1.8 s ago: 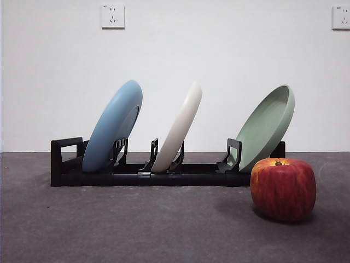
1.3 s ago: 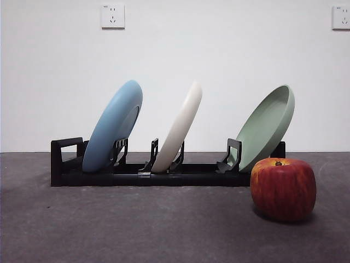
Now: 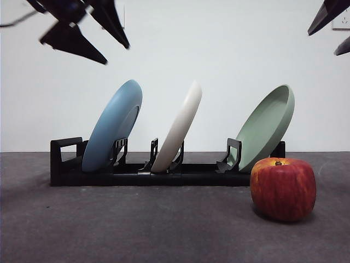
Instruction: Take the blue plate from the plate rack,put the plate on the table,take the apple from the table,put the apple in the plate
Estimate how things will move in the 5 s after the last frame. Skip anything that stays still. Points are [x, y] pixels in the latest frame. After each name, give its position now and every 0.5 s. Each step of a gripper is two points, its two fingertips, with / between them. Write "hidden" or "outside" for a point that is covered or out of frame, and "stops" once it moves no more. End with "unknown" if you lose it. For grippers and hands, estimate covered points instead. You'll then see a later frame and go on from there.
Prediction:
blue plate: [113, 126] [114, 120] [113, 77] [89, 4] [88, 22] [111, 145] [136, 202] [137, 207] stops
red apple: [283, 190] [283, 190] [283, 190] [283, 190] [283, 190] [283, 190] [283, 190] [283, 190] [283, 190] [282, 182] [262, 138]
left gripper: [107, 63]/[129, 48] [120, 90]/[140, 83] [133, 61]/[139, 63] outside outside [150, 139]/[155, 147] [171, 189]/[185, 201] [185, 89]/[234, 107] outside outside outside
right gripper: [308, 35]/[335, 54] [308, 35]/[335, 54] [308, 35]/[335, 54] [308, 35]/[335, 54] [308, 35]/[335, 54] [308, 35]/[335, 54] [307, 35]/[334, 55] [293, 45]/[328, 69] [245, 120]/[301, 130] [245, 201]/[308, 186] [230, 162]/[282, 147]

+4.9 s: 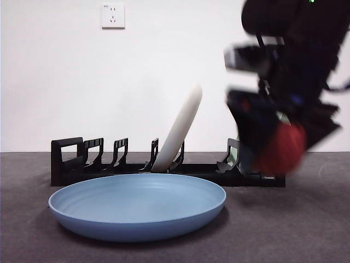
red apple: [276, 147] [164, 76] [154, 170] [151, 182] [150, 183] stops
left gripper: outside outside outside outside outside outside outside outside [11, 59]/[15, 55] [5, 71]/[8, 67] outside
right gripper: [244, 173]/[298, 153] [128, 93]/[172, 107] [122, 197]/[174, 187] [120, 198]/[176, 186] [117, 189]/[178, 181] [142, 64]/[191, 77] outside outside [243, 92]/[246, 95] [252, 100]/[255, 104] [252, 100]/[255, 104]

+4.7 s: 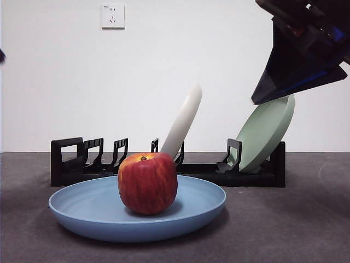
right gripper: [252, 100]/[255, 104] [252, 100]/[255, 104] [252, 100]/[255, 104] [258, 97]/[262, 101] outside outside outside outside outside outside outside

